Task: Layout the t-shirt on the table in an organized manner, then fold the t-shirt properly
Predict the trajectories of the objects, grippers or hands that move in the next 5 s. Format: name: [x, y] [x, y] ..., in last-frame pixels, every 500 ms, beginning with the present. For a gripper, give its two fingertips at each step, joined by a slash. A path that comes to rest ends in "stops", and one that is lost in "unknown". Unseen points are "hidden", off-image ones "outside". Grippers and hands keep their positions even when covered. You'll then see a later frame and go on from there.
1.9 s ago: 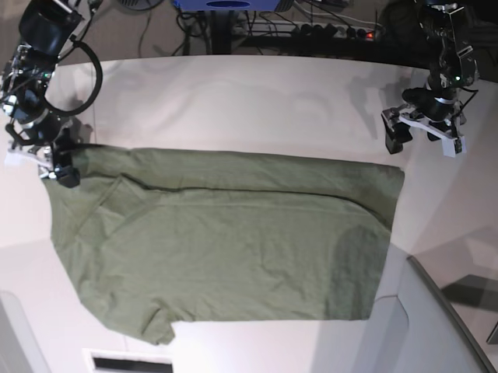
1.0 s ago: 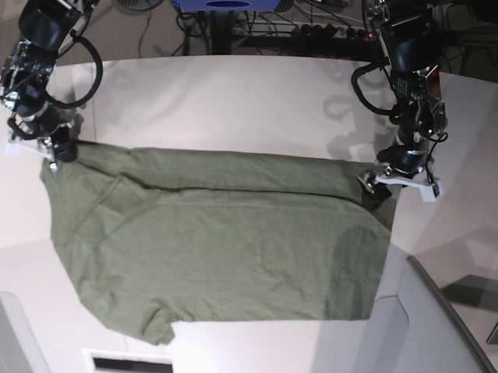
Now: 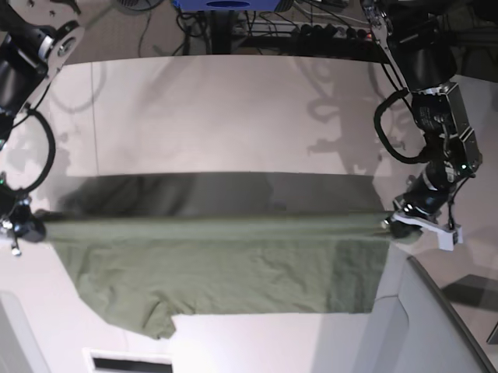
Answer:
olive green t-shirt: [219, 266] [220, 233] [220, 202] [220, 181] [221, 171] [222, 166] stops
robot's left gripper: [400, 232]/[399, 232] [394, 172]/[393, 172] [390, 136]/[389, 136] [394, 110]/[393, 110] [394, 99]/[394, 100] [395, 93]/[394, 93] [411, 92]/[385, 101] [476, 110]/[444, 129] [437, 181]/[395, 181] [439, 178]/[433, 178] [430, 171]/[424, 172]
robot's right gripper: [39, 240]/[38, 239] [52, 180]/[52, 179] [55, 131]/[55, 130] [55, 110]/[55, 110] [55, 102]/[55, 101] [54, 102]/[54, 101] [59, 112]/[52, 92] [14, 114]/[6, 86] [38, 219]/[16, 200] [64, 216]/[40, 201] [81, 218]/[57, 208]

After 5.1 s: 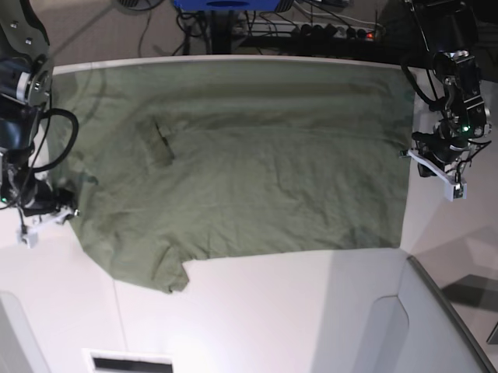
olive green t-shirt: [224, 164] [224, 164] [227, 162] [231, 160] [231, 160] [231, 160] [229, 161] [229, 161] [227, 158] [225, 154] [224, 152]
robot's left gripper: [430, 172]/[424, 173] [429, 170]/[423, 171] [429, 171]/[423, 171] [429, 170]/[423, 171] [429, 170]/[423, 170] [429, 170]/[423, 171] [426, 191]/[420, 192] [411, 200]/[382, 206] [393, 196]/[392, 196] [399, 168]/[399, 168] [440, 173]/[406, 178]
robot's right gripper: [76, 215]/[61, 209] [67, 215]/[66, 215] [85, 199]/[84, 199] [105, 172]/[75, 165] [99, 222]/[83, 215] [107, 216]/[95, 212] [93, 224]/[91, 223] [95, 230]/[94, 230] stops

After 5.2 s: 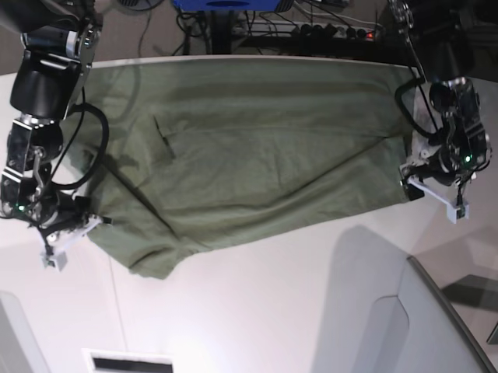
robot's left gripper: [440, 181]/[410, 191] [421, 191]/[394, 203] [391, 206]/[388, 207] [394, 205]/[392, 206] [427, 192]/[397, 202] [425, 172]/[396, 183] [419, 187]/[392, 200] [405, 193]/[384, 202] [411, 191]/[395, 198] [422, 193]/[397, 205] [408, 201]/[401, 204]
robot's right gripper: [96, 229]/[94, 228] [95, 228]/[94, 228] [95, 228]/[94, 228] [95, 228]/[94, 228] [95, 228]/[94, 228] [99, 219]/[98, 218] [99, 221]/[97, 221] [99, 221]/[97, 221] [99, 221]/[97, 221] [97, 221]/[96, 220] [95, 217]/[94, 217]

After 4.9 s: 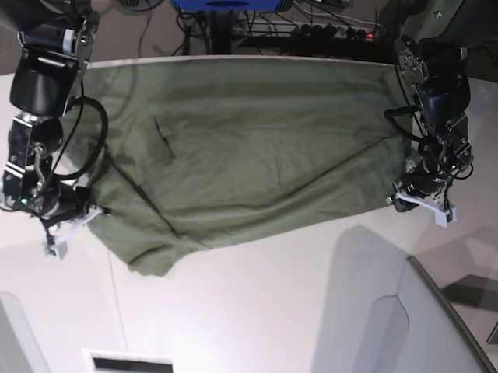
olive green t-shirt: [224, 152] [228, 155] [233, 161] [238, 167] [236, 166] [230, 164] [230, 162] [226, 154] [223, 145] [221, 142] [221, 141]
robot's left gripper: [411, 200]/[398, 206] [405, 227]/[403, 227] [422, 268]/[420, 268] [430, 264]/[428, 264] [427, 256]/[425, 256] [423, 240]/[422, 240] [426, 233]/[424, 233] [422, 210]/[420, 210] [435, 193]/[433, 193] [412, 182]/[411, 182] [404, 168]/[403, 167]
robot's right gripper: [95, 217]/[94, 217] [94, 225]/[93, 225] [88, 272]/[86, 272] [87, 251]/[86, 251] [89, 271]/[87, 271] [100, 255]/[98, 255] [114, 257]/[113, 257] [89, 236]/[88, 236] [85, 219]/[84, 219] [80, 203]/[79, 203] [87, 184]/[78, 185]

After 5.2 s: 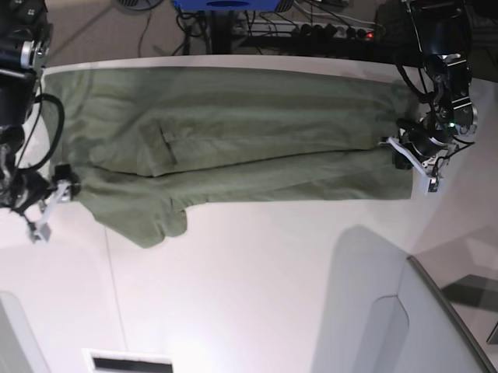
robot's left gripper: [402, 166]/[400, 166] [397, 167]/[395, 167] [397, 166]/[395, 166] [397, 167]/[395, 167] [391, 166]/[389, 166] [397, 174]/[395, 173] [397, 174]/[395, 174] [398, 188]/[397, 188] [398, 188]/[396, 188] [397, 184]/[395, 184] [396, 178]/[394, 178]
robot's right gripper: [83, 191]/[60, 194] [116, 227]/[90, 229] [110, 221]/[87, 221] [95, 226]/[94, 226] [85, 190]/[85, 190] [88, 159]/[88, 159] [78, 155]/[77, 155] [69, 183]/[68, 183] [79, 181]/[78, 181] [68, 178]/[68, 178] [94, 144]/[94, 144]

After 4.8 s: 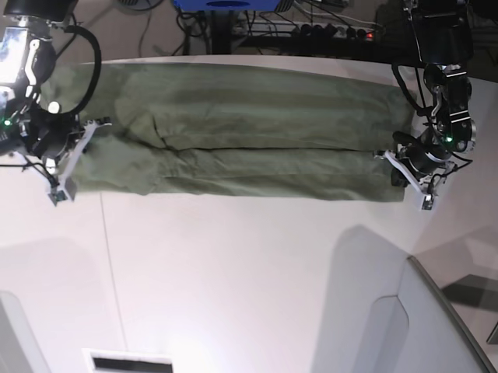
olive green t-shirt: [223, 132] [223, 132] [223, 131] [223, 131] [224, 131] [224, 131] [224, 131] [241, 137] [257, 141] [248, 141] [246, 141]
robot's left gripper: [397, 184]/[395, 183] [385, 172]/[384, 172] [387, 173]/[385, 172] [388, 168]/[387, 168] [438, 190]/[405, 195] [411, 164]/[383, 169] [402, 161]/[392, 164] [438, 180]/[436, 181] [369, 159]/[366, 158] [310, 174]/[307, 174] [305, 174]/[302, 174]
robot's right gripper: [91, 152]/[90, 153] [101, 124]/[100, 124] [85, 125]/[84, 126] [78, 139]/[60, 141] [80, 138]/[62, 139] [82, 134]/[64, 136] stops

